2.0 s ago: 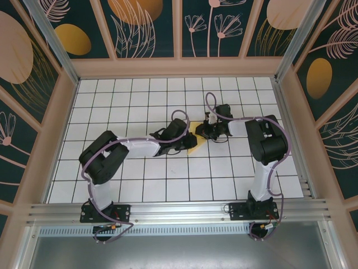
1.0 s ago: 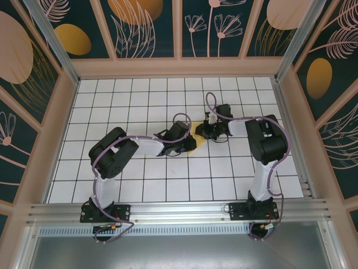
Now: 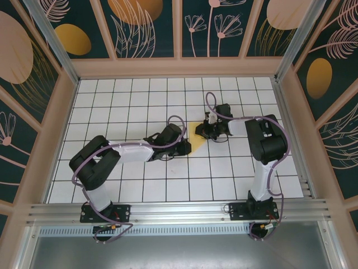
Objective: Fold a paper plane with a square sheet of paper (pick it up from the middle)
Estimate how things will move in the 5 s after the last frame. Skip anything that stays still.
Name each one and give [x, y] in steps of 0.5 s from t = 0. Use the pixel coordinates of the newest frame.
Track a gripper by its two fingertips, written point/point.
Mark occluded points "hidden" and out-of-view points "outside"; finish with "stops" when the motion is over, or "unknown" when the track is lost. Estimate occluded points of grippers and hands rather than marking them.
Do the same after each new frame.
robot's right gripper: [195, 134]/[196, 134] [195, 133]/[196, 134] [195, 135]/[195, 135] [193, 140]/[193, 140] [193, 140]/[194, 140] [201, 128]/[202, 128] [202, 127]/[204, 128] [194, 137]/[196, 138] [194, 137]/[195, 138] [198, 127]/[199, 128] [204, 118]/[208, 121]

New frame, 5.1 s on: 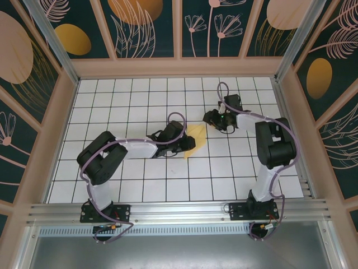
yellow folded paper: [195, 139] [195, 139] [195, 139] [194, 138] [190, 128] [186, 120] hidden hidden hidden hidden hidden
robot's left gripper: [189, 144]/[194, 143] [182, 140]/[188, 137] [178, 140]/[186, 137] [169, 142]/[180, 137] [170, 135]/[180, 128] [176, 130]/[182, 124] [178, 124]/[180, 122] [173, 124]/[173, 123] [147, 117]/[149, 117] [151, 129]/[159, 130] [134, 120]/[152, 116]
robot's right gripper: [204, 120]/[209, 123] [197, 127]/[202, 130] [195, 132]/[200, 135] [192, 133]/[193, 134] [188, 122]/[188, 122] [185, 111]/[185, 112] [183, 113]/[184, 113] [188, 112]/[193, 116] [202, 111]/[211, 115] [204, 110]/[214, 115] [176, 119]/[186, 121]

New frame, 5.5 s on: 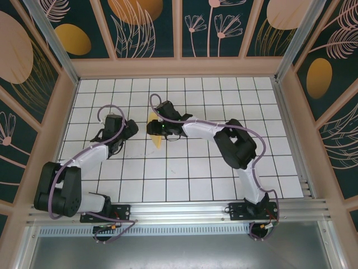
yellow folded paper: [155, 129] [161, 132] [167, 136] [168, 136] [168, 136] [169, 136] [169, 136] [170, 135] [171, 136] stops
robot's left gripper: [117, 136]/[132, 126] [121, 137]/[136, 127] [125, 135]/[139, 125] [131, 140]/[142, 130] [144, 143]/[152, 135] [156, 145]/[162, 140] [160, 145]/[164, 140] [160, 145]/[164, 141] [160, 144]/[164, 140] [163, 143]/[167, 138] [167, 140]/[170, 137]
robot's right gripper: [149, 130]/[155, 130] [155, 137]/[161, 136] [168, 142]/[174, 140] [168, 138]/[173, 138] [173, 140]/[177, 140] [174, 139]/[177, 140] [175, 137]/[179, 139] [170, 138]/[174, 138] [177, 139]/[179, 140] [179, 138]/[182, 139] [179, 138]/[182, 139]

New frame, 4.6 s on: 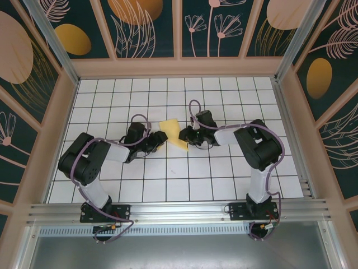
robot's left gripper: [164, 143]/[168, 138] [167, 139]/[170, 136] [168, 138]/[168, 138] [167, 136]/[167, 136] [167, 137]/[167, 137] [166, 137]/[167, 136] [152, 130]/[158, 124] [151, 134]/[157, 129] [160, 133]/[164, 130] [165, 135]/[169, 132] [166, 137]/[170, 134]
robot's right gripper: [179, 138]/[182, 139] [179, 138]/[182, 139] [180, 135]/[187, 136] [175, 147]/[182, 141] [172, 145]/[179, 139] [172, 141]/[173, 140] [174, 138]/[174, 138] [174, 138]/[174, 138] [173, 141]/[173, 141] stops

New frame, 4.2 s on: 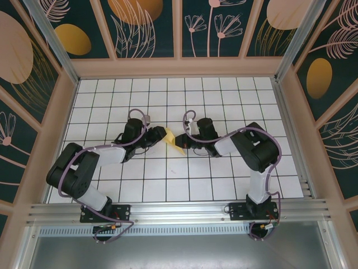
robot's right gripper: [173, 141]/[173, 141] [174, 143]/[174, 143] [174, 143]/[174, 143] [173, 144]/[173, 144] [173, 144]/[173, 144] [173, 144]/[173, 144] [173, 144]/[174, 145] [175, 142]/[178, 143] [177, 145]/[180, 144] stops

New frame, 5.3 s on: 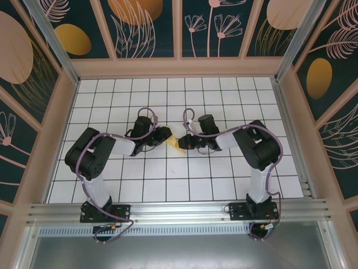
robot's right gripper: [177, 145]/[177, 145] [179, 144]/[179, 144] [179, 144]/[179, 144] [179, 144]/[179, 144] [179, 144]/[179, 144] [178, 144]/[179, 144] [179, 146]/[181, 146] stops

